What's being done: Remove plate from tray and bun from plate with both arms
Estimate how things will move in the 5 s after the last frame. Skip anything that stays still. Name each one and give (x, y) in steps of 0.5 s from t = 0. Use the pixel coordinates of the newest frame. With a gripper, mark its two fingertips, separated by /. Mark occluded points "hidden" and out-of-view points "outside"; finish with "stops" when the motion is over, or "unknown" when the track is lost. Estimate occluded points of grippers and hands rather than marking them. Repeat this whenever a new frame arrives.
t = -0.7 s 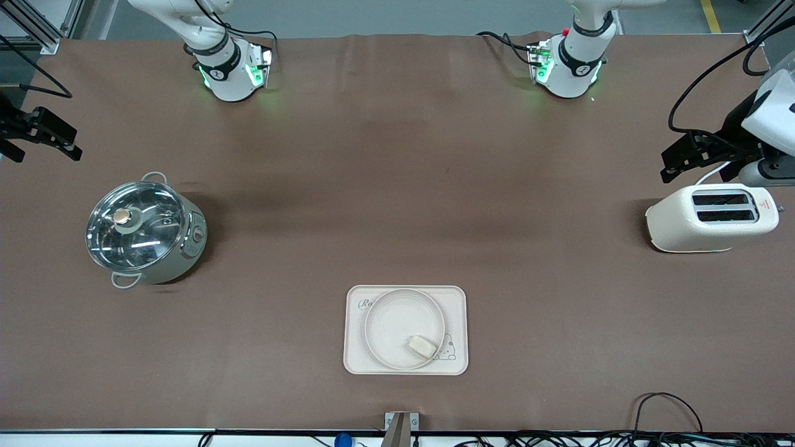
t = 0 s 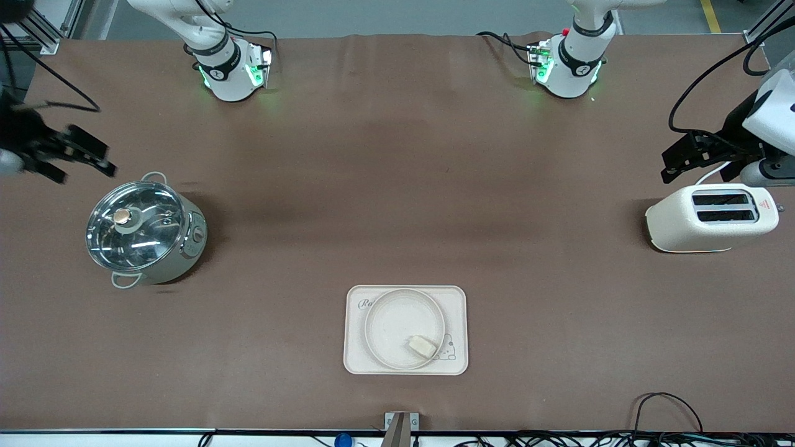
round cream plate: (405, 329) (405, 329) (405, 329) (405, 329) (404, 330) (405, 300) (408, 255) (406, 240) (401, 240) stops
small pale bun: (422, 346) (422, 346) (422, 346) (422, 346) (417, 345) (416, 312) (419, 265) (416, 246) (411, 243) (406, 240) hidden
robot's left gripper: (666, 179)/(721, 177) (667, 180)/(721, 178) (667, 180)/(722, 178) (667, 180)/(722, 178) (667, 180)/(722, 178) (667, 180)/(722, 178) (667, 180)/(722, 178) (667, 180)/(721, 178) (635, 180)/(687, 179) (473, 221)/(514, 209) (398, 252)/(431, 239)
robot's right gripper: (68, 181)/(114, 175) (227, 283)/(261, 283) (325, 315)/(355, 318) (351, 324)/(378, 328) (366, 330)/(371, 330) (370, 314)/(371, 314) (374, 261)/(375, 261) (373, 247)/(374, 247) (348, 256)/(367, 253) (228, 224)/(259, 218) (124, 161)/(163, 158)

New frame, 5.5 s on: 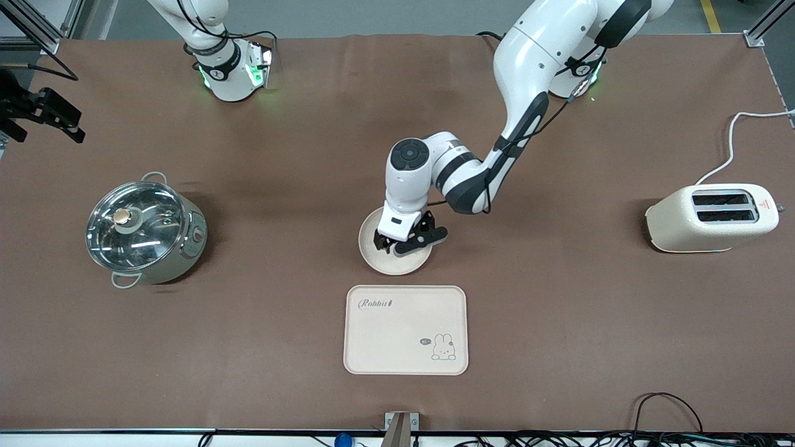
robot's left gripper: (387, 251)/(417, 239) (394, 251)/(415, 243) (398, 250)/(400, 249) (431, 275)/(433, 274) (460, 298)/(462, 298) (472, 296)/(474, 296) (523, 261)/(525, 260) (546, 255)/(561, 256) (566, 268)/(605, 270) (610, 240)/(661, 241) (672, 184)/(729, 180)
robot's right gripper: (28, 138)/(82, 139) (49, 155)/(103, 151) (22, 150)/(76, 146) (22, 155)/(76, 150) (11, 171)/(65, 167) (13, 180)/(68, 176) (19, 176)/(72, 171) stops

